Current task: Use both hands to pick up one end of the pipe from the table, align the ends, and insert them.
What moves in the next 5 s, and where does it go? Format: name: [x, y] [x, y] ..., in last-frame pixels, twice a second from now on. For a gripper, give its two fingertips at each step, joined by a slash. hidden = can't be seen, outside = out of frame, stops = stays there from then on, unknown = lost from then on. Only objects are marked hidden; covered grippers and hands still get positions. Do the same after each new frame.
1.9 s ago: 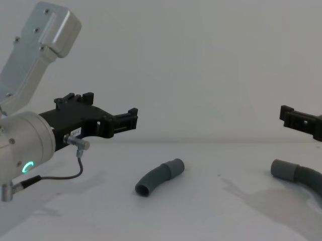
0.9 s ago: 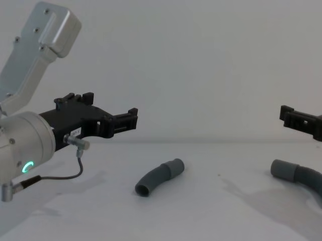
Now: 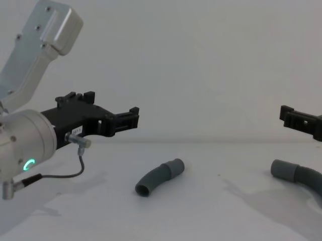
robot's left gripper: [93, 95]/[135, 112] [114, 101]/[155, 119] [139, 122]/[174, 142] [147, 137]/[179, 157] [149, 147]/[180, 167] [147, 154]/[178, 173] [149, 157]/[180, 174] [152, 161]/[183, 177] [157, 165]/[181, 177] [162, 169]/[173, 174] [163, 169]/[174, 174]

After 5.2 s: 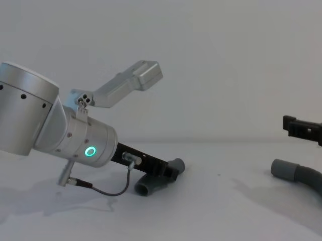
gray hose with white connector: [162, 174] [162, 174] [162, 174] [162, 174] [162, 174] [162, 174] [162, 174] [162, 174] [161, 174] [158, 160] [152, 130]
gray hose with socket cuff: [305, 178] [305, 178] [305, 178] [305, 178] [305, 178] [305, 179] [303, 180] [303, 181] [302, 182] [298, 169] [291, 135]
robot's left gripper: [163, 169]/[174, 174] [163, 169]/[174, 174] [163, 169]/[174, 174] [163, 169]/[174, 174] [163, 169]/[174, 174] [162, 169]/[174, 174] [162, 169]/[174, 174] [162, 169]/[174, 174] [163, 169]/[174, 174] [160, 160]/[171, 166] [154, 123]/[164, 130]
robot's right gripper: [284, 119]/outside [290, 136]/outside [293, 148]/outside [285, 162]/[321, 154] [282, 170]/[318, 163] [280, 175]/[314, 169] [285, 177]/[306, 173] [293, 177]/[300, 175] [294, 177]/[300, 176] [286, 173]/[293, 172] [275, 123]/[282, 122]

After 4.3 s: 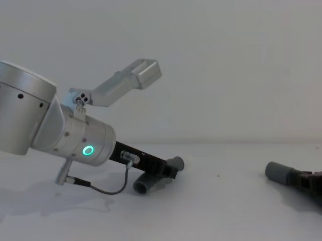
gray hose with white connector: [160, 173] [154, 142] [148, 111] [145, 89] [146, 79] [154, 78] [165, 80] [170, 83] [171, 86] [172, 91] [172, 95]
gray hose with socket cuff: [301, 183] [294, 149] [287, 115] [283, 93] [282, 89] [287, 86] [290, 86] [292, 94] [299, 101] [301, 103] [302, 104]
robot's left gripper: [162, 167]/[173, 172] [157, 141]/[167, 147] [151, 102]/[160, 109] [152, 79]/[159, 88] [156, 71]/[160, 81] [163, 70]/[166, 81] [176, 73]/[177, 85] [181, 77]/[180, 89] [183, 80]/[181, 92] [183, 82]/[181, 94] [184, 92]/[181, 104]
robot's right gripper: [292, 177]/[298, 176] [278, 146]/[285, 145] [273, 98]/[280, 97] [269, 79]/[275, 77] [269, 79]/[273, 78] [276, 77]/[279, 76] [279, 78]/[281, 77] [282, 88]/[283, 86] [290, 96]/[290, 94] [293, 99]/[293, 97] [294, 99]/[294, 97]

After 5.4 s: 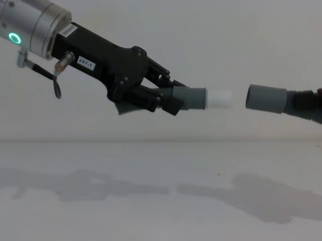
gray hose with white connector: [173, 99] [174, 99] [175, 100] [177, 101] [178, 101] [180, 103] [182, 103] [183, 104] [185, 104] [189, 102] [190, 104]
gray hose with socket cuff: [303, 105] [303, 111] [304, 113] [304, 113] [304, 113] [303, 113] [302, 113] [301, 113] [300, 114] [297, 115] [294, 116]
robot's left gripper: [184, 94]/[181, 107] [186, 94]/[182, 106] [187, 96]/[183, 108] [187, 95]/[183, 108] [189, 96]/[186, 109] [192, 99]/[189, 111] [192, 98]/[190, 111] [194, 100]/[191, 112] [195, 100]/[192, 112] [200, 97]/[197, 109] [204, 100]/[200, 112]
robot's right gripper: [294, 99]/[294, 97] [295, 106]/[295, 104] [294, 108]/[294, 106] [294, 109]/[294, 106] [295, 108]/[295, 106] [294, 106]/[294, 104] [293, 109]/[293, 107] [292, 108]/[291, 106] [291, 108]/[290, 106] [287, 110]/[287, 108] [284, 109]/[284, 107]

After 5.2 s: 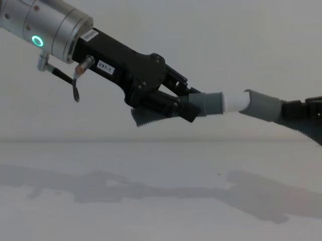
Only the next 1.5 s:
gray hose with white connector: [189, 106] [185, 110] stops
robot's left gripper: [201, 103]/[198, 114] [197, 106]/[193, 118] [195, 107]/[191, 119] [195, 107]/[191, 119]

